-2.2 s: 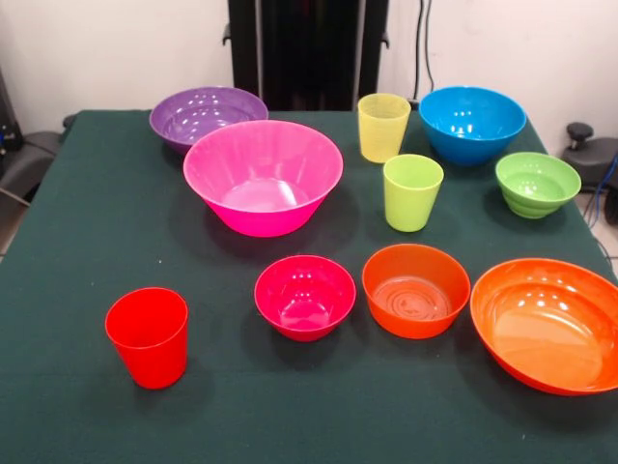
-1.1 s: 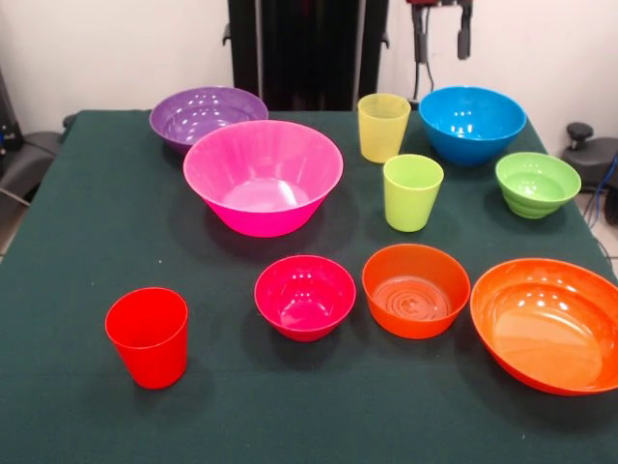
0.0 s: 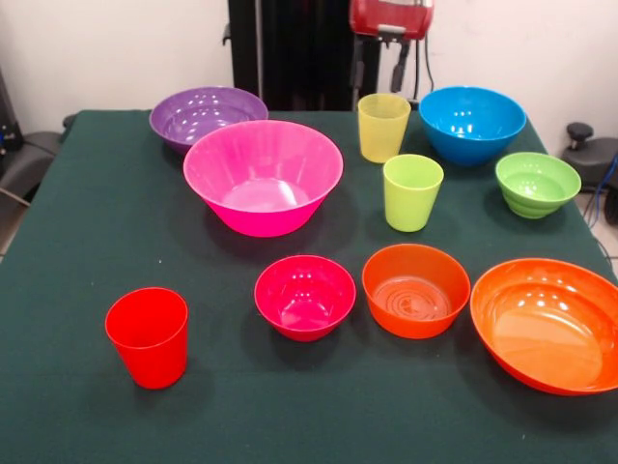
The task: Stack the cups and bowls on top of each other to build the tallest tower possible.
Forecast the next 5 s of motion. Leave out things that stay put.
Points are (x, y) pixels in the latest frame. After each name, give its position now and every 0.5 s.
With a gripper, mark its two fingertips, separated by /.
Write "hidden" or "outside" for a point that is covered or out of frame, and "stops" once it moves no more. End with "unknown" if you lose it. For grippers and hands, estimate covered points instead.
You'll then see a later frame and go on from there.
yellow cup: (383, 128) (383, 128) (384, 127) (383, 126) (383, 126) (386, 125) (398, 132) (423, 155) (440, 171) stops
gripper: (394, 89)/(365, 86) (366, 102)/(338, 94) (349, 112)/(324, 102) (343, 114)/(319, 104) (333, 118)/(310, 107) (345, 122)/(322, 113) (367, 125)/(343, 119) (390, 131)/(365, 128) stops

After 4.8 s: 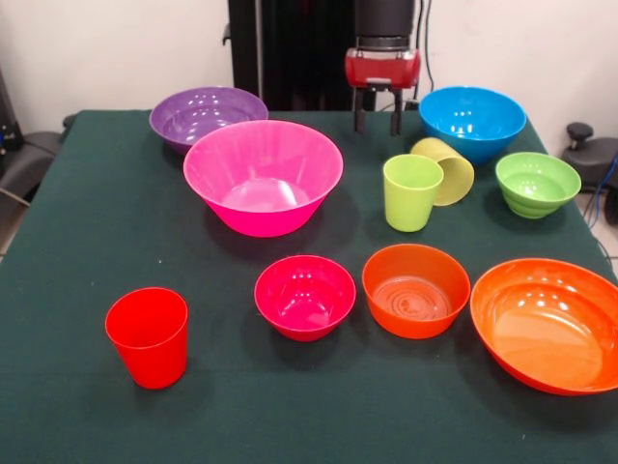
gripper: (394, 132)/(367, 130) (383, 127)/(356, 124) (363, 123)/(336, 117) (349, 131)/(321, 123) (340, 141)/(314, 133) (340, 146)/(313, 138) (344, 145)/(317, 137) (359, 125)/(332, 116) (364, 116)/(335, 108) (356, 128)/(326, 118) (331, 143)/(303, 132)

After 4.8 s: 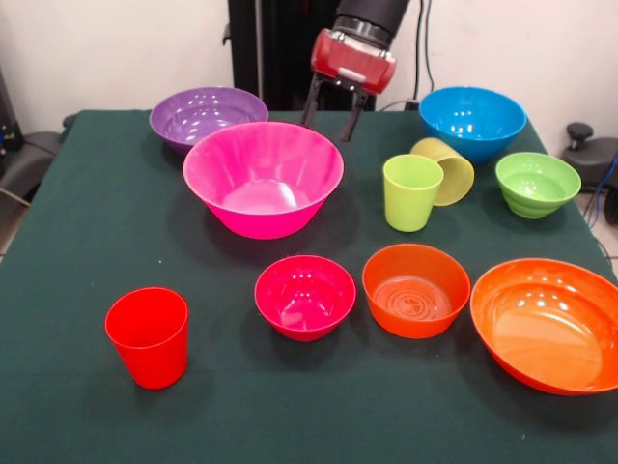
gripper: (342, 137)/(313, 127) (322, 154)/(295, 142) (321, 165)/(294, 154) (339, 157)/(311, 150) (352, 141)/(322, 136) (358, 138)/(328, 134) (364, 145)/(337, 143) (359, 155)/(333, 151) (345, 161)/(319, 155) (341, 166)/(318, 161) (329, 165)/(329, 165)

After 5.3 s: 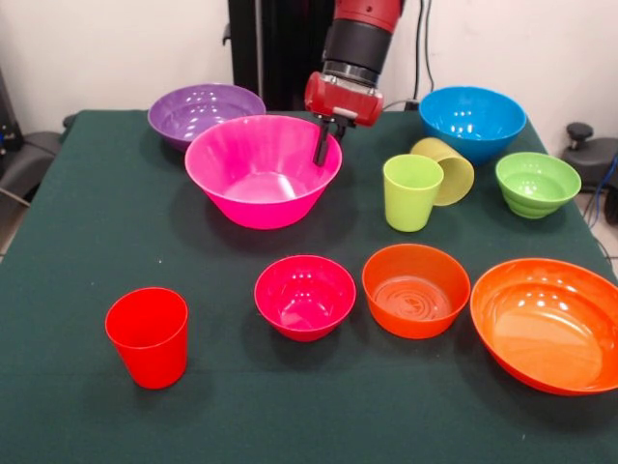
large pink bowl: (264, 170) (260, 169) (259, 163) (256, 159) (265, 163) (284, 167) (294, 172) (295, 175) (275, 180) (250, 185) (245, 195)
gripper: (326, 165)/(326, 165) (327, 162)/(327, 162) (330, 151)/(330, 151) (323, 146)/(323, 146) (332, 151)/(332, 151) (353, 154)/(353, 154) (364, 158)/(364, 158) (373, 163)/(373, 163) (354, 167)/(354, 167) (325, 185)/(325, 185) (312, 202)/(312, 202)

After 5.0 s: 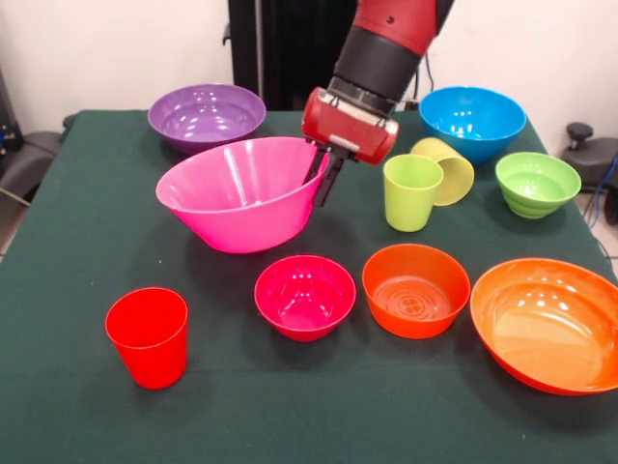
large pink bowl: (244, 193) (254, 206) (270, 204) (283, 186) (292, 171) (303, 184) (279, 202) (222, 221) (207, 248) (209, 250) (218, 239)
small crimson bowl: (305, 298) (307, 300) (310, 303) (311, 304) (311, 304) (311, 304) (311, 304) (311, 304) (314, 304) stops
gripper: (311, 203)/(311, 203) (323, 222)/(323, 222) (345, 221)/(345, 221) (350, 198)/(350, 198) (358, 187)/(358, 187) (375, 204)/(375, 204) (367, 215)/(367, 215) (285, 247)/(285, 247) (269, 281)/(269, 281) (277, 285)/(277, 285) (276, 270)/(276, 270)

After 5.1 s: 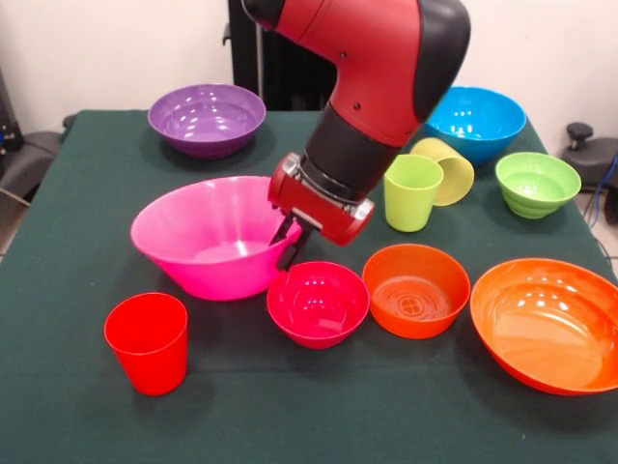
large pink bowl: (220, 237) (226, 203) (240, 196) (267, 213) (273, 222) (279, 226) (284, 230) (289, 232) (294, 227) (302, 211) (306, 201)
gripper: (276, 265)/(276, 265) (281, 234)/(281, 234) (298, 230)/(298, 230) (327, 249)/(327, 249) (332, 258)/(332, 258) (334, 266)/(334, 266) (340, 270)/(340, 270) (345, 275)/(345, 275) (350, 269)/(350, 269) (361, 249)/(361, 249) (368, 228)/(368, 228)

